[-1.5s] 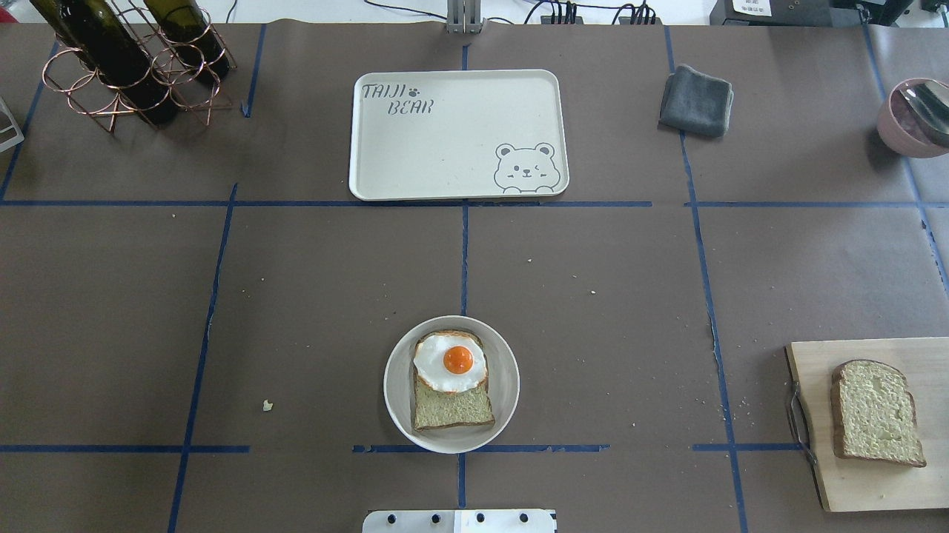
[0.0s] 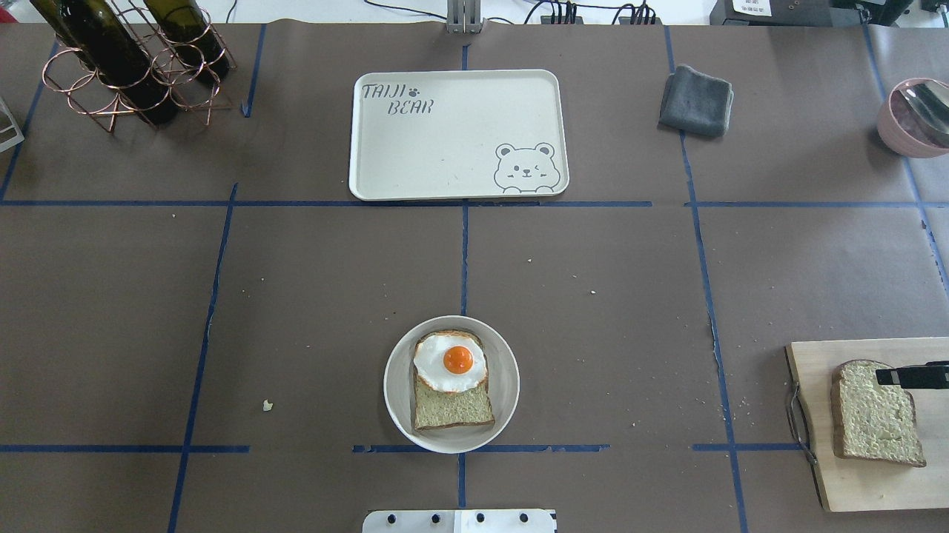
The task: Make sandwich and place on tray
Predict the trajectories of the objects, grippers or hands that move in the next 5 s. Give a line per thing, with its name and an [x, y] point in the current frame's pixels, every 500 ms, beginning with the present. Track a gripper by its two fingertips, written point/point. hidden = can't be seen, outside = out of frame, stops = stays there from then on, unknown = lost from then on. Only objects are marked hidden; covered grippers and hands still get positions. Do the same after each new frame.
slice of bread: [876, 413] [876, 413] [876, 413] [876, 413] [872, 414] [857, 409] [816, 385] [736, 341] [606, 320] [492, 342] [462, 365]
robot's right gripper: [879, 378]/[910, 374] [899, 392]/[925, 389] [896, 399]/[920, 397] [892, 401]/[911, 399] [898, 400]/[901, 400] [893, 402]/[895, 401] [855, 371]/[857, 371] [770, 318]/[771, 317] [639, 295]/[641, 295] [510, 325]/[512, 326] [481, 353]/[483, 353]

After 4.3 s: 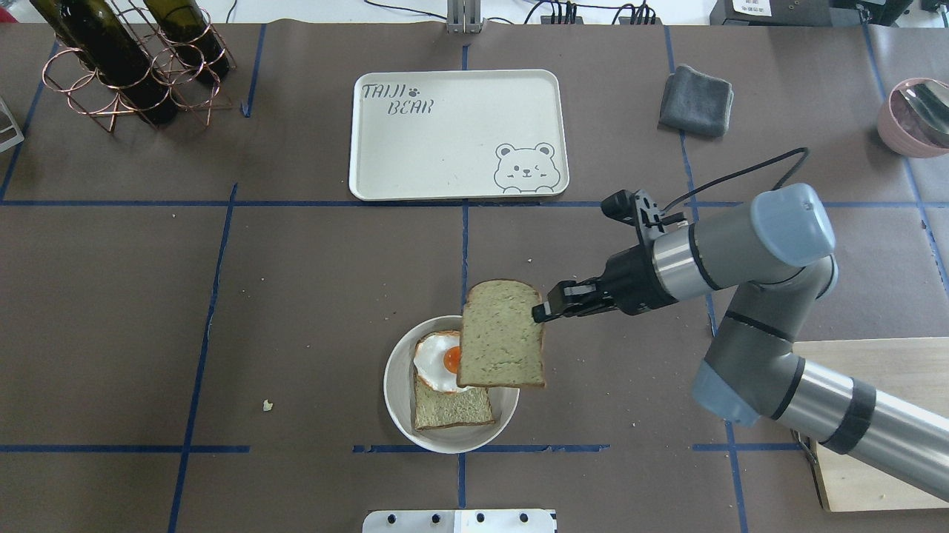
slice of bread: [501, 335] [471, 357] [451, 374] stops
robot's left gripper: outside outside outside outside outside outside outside outside [125, 144]/[172, 166] [240, 219]/[296, 230] [314, 295]/[371, 294]
robot's right gripper: [541, 314]/[543, 315] [481, 350]/[483, 350] [483, 355]/[485, 355] [482, 346]/[499, 346] [493, 302]/[542, 309] [549, 250]/[602, 253] [677, 209]/[731, 196] [876, 194]/[925, 168] outside outside outside

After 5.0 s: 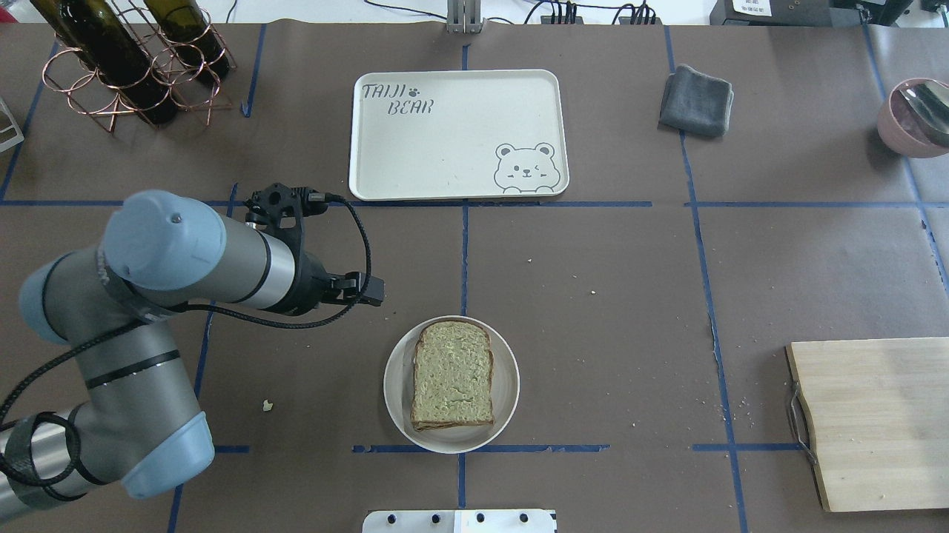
slice of bread: [452, 375] [452, 375] [452, 375] [452, 375] [455, 374] [458, 358] [449, 301] [433, 217] [465, 143] [472, 116] [473, 111]
round white plate: [451, 383] [451, 383] [451, 383] [451, 383] [453, 383] [454, 370] [444, 314] [423, 229] [454, 159] [457, 128] [457, 122]
slice of bread: [452, 383] [452, 383] [452, 383] [452, 383] [454, 383] [456, 370] [445, 313] [426, 229] [457, 157] [460, 128] [461, 124]
fried egg: hidden hidden hidden hidden hidden hidden [439, 283] [423, 208] [452, 138] [455, 110] [455, 106]
robot's left gripper: [319, 300]/[376, 299] [353, 349]/[404, 343] [366, 370]/[398, 367] [381, 378]/[393, 377] [387, 380]/[391, 380] [393, 376]/[395, 376] [379, 317]/[381, 316] [360, 224]/[363, 224] [392, 155]/[394, 155] [403, 125]/[405, 125] [401, 119]/[406, 118]

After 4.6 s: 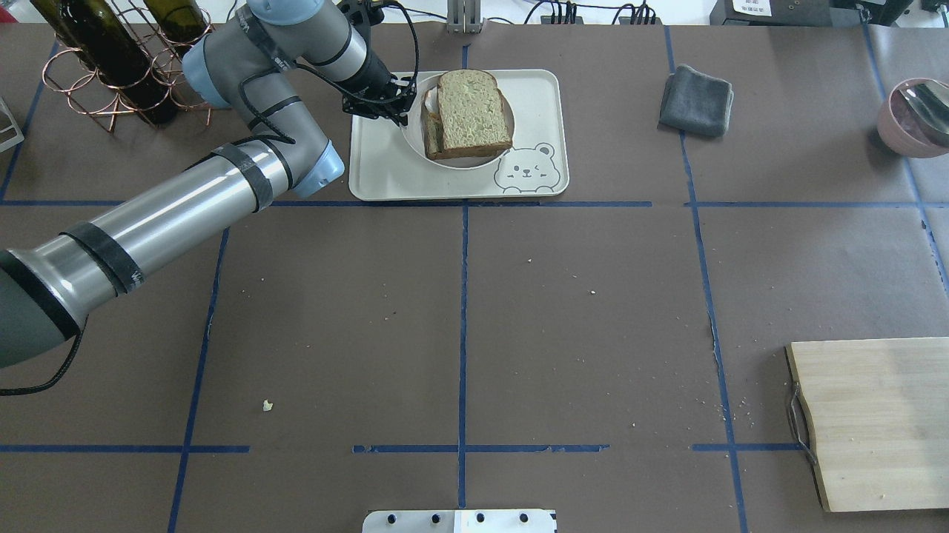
robot's left gripper: [401, 124]/[403, 123] [395, 119]/[415, 115] [369, 113]/[416, 108] [268, 130]/[320, 135] [53, 115]/[110, 138] outside outside outside stops

